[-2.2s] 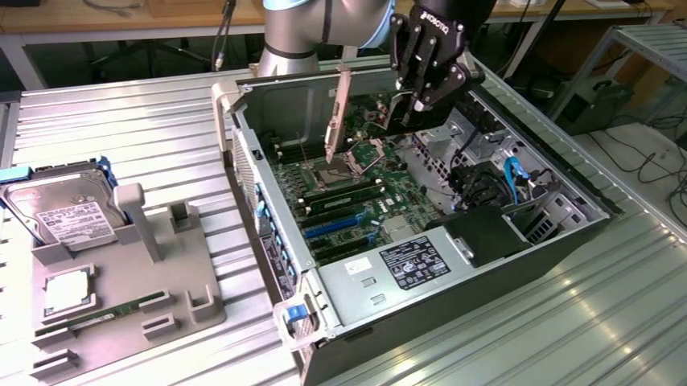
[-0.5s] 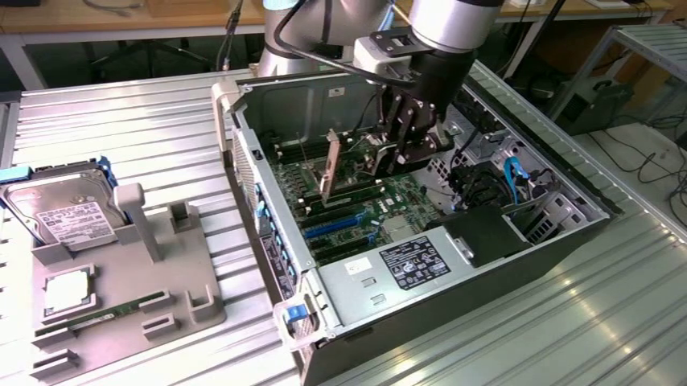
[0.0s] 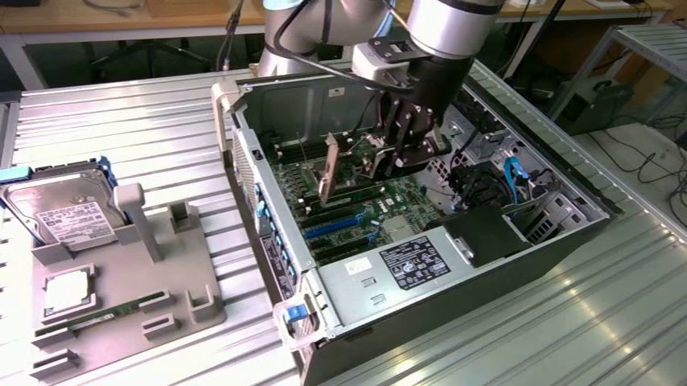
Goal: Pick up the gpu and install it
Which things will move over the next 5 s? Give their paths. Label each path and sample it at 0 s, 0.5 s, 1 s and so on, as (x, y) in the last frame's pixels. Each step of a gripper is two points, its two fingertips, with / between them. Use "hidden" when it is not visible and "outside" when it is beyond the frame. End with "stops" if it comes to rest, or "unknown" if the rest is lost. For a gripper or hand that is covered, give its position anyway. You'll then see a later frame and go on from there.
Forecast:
graphics card with metal bracket: (381, 164) (379, 169) (376, 173) (372, 178) (371, 179) (368, 182) (362, 185) (354, 189) (347, 192) (342, 195) (340, 198)
gripper: (386, 164)/(392, 174) (384, 169)/(390, 178) (382, 174)/(388, 183) (379, 178)/(385, 187) (378, 179)/(384, 188) (375, 181)/(381, 191) (372, 184)/(377, 193) (363, 189)/(368, 198) (354, 192)/(360, 201) (352, 196)/(357, 205) (350, 198)/(355, 207)

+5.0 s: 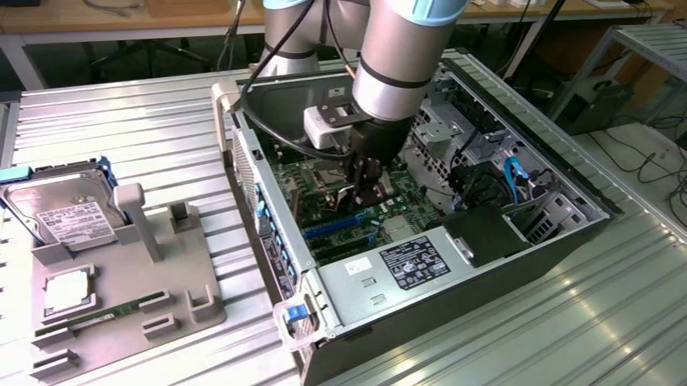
graphics card with metal bracket: (340, 198) (338, 201) (336, 203) (334, 205) (332, 207) stops
gripper: (350, 198)/(355, 207) (347, 200)/(352, 209) (345, 202)/(350, 211) (342, 204)/(347, 213) (340, 205)/(345, 214) (339, 207)/(344, 216) (339, 208)/(343, 217) stops

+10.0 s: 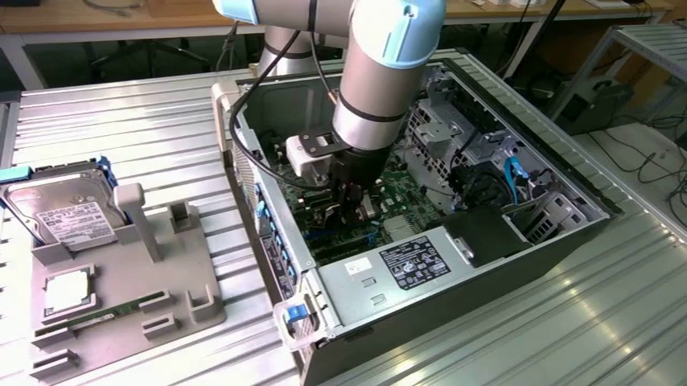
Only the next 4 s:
gripper: (333, 216)/(338, 225) (333, 217)/(337, 226) (333, 217)/(337, 226) (332, 215)/(338, 227) (334, 207)/(341, 219) (336, 198)/(344, 211) (339, 190)/(346, 203) (340, 192)/(345, 201) (342, 196)/(342, 197)

